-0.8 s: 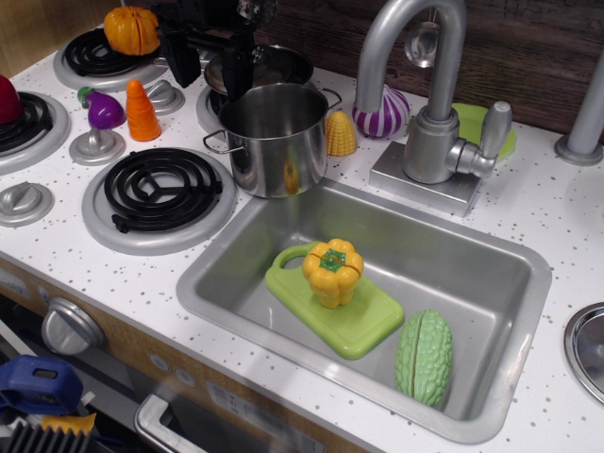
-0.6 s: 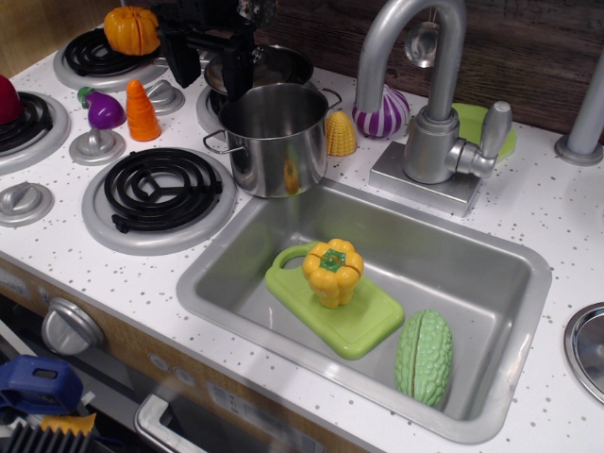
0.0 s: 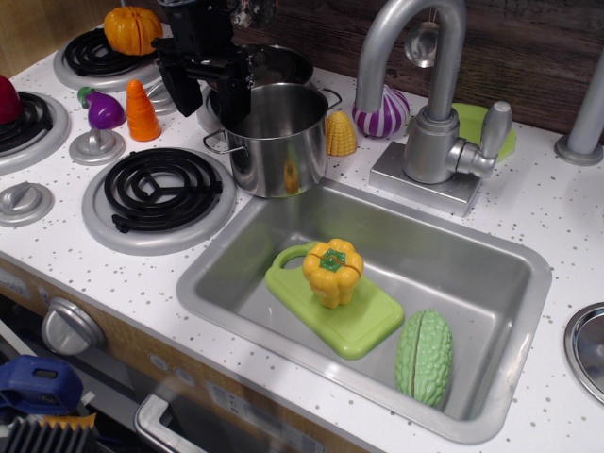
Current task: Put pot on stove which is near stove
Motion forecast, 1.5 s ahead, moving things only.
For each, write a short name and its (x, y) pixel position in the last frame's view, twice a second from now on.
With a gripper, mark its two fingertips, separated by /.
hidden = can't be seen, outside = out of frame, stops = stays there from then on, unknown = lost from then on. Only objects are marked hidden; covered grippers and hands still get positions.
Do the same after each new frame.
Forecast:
stainless steel pot: (275, 140) (272, 137) (259, 126) (245, 114)
black gripper: (189, 115)/(235, 126) (197, 120)/(235, 129) (194, 112)/(219, 118) (192, 104)/(204, 106)

